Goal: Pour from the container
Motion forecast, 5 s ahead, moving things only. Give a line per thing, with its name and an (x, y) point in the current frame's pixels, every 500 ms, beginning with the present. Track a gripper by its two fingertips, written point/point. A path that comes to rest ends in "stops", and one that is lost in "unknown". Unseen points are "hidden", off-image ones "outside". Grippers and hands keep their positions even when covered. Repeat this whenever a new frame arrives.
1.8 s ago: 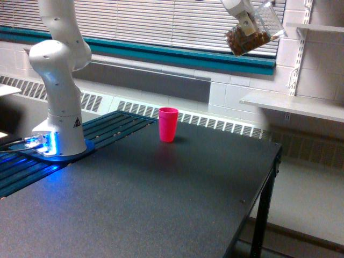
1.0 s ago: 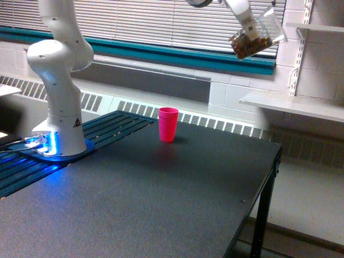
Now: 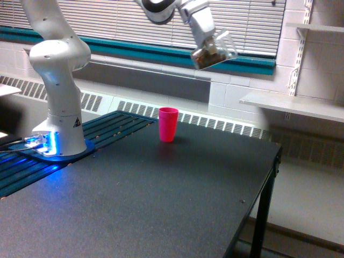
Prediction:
clear plastic cup: (214, 51) (197, 54) (180, 58) (169, 60) (166, 65) (165, 70) (163, 72) (160, 74) (159, 77) (160, 79) (159, 80)
pile of brown almonds: (207, 59) (191, 62) (176, 65) (164, 67) (161, 71) (159, 76) (158, 78) (156, 80) (154, 82) (156, 84) (156, 86)
gripper: (213, 57)/(213, 57) (194, 64)/(194, 65) (180, 63)/(179, 63) (169, 65)/(169, 65) (165, 69)/(165, 69) (165, 74)/(165, 74) (162, 76)/(163, 76) (159, 78)/(160, 78) (158, 81)/(159, 81) (158, 83)/(159, 82) (157, 85)/(159, 84)

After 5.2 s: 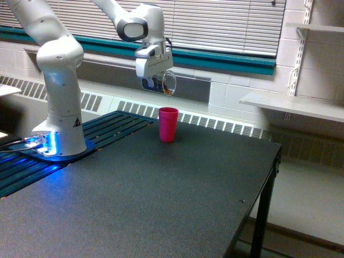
clear plastic cup: (159, 81) (159, 81) (157, 82) (156, 84) stops
pile of brown almonds: (156, 87) (157, 87) (156, 88) (157, 91) (158, 94) (161, 95) (162, 100) (163, 102) hidden hidden hidden
gripper: (157, 85)/(158, 84) (157, 84)/(158, 83) (156, 85)/(157, 85) (154, 88)/(155, 87) (153, 89)/(154, 89) stops

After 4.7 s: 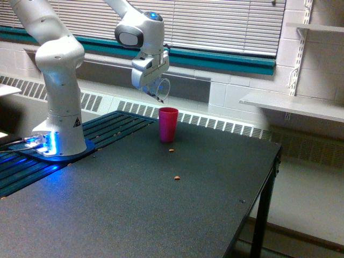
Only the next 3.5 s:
clear plastic cup: (154, 87) (155, 87) (156, 87) (157, 88) (159, 88) (158, 82) (156, 74) (154, 67)
gripper: (151, 89)/(152, 88) (151, 89)/(152, 88) (152, 89)/(153, 88) (152, 89)/(153, 88) (154, 90)/(155, 89) (158, 89)/(159, 88) (157, 84)/(159, 83) (153, 73)/(154, 72)

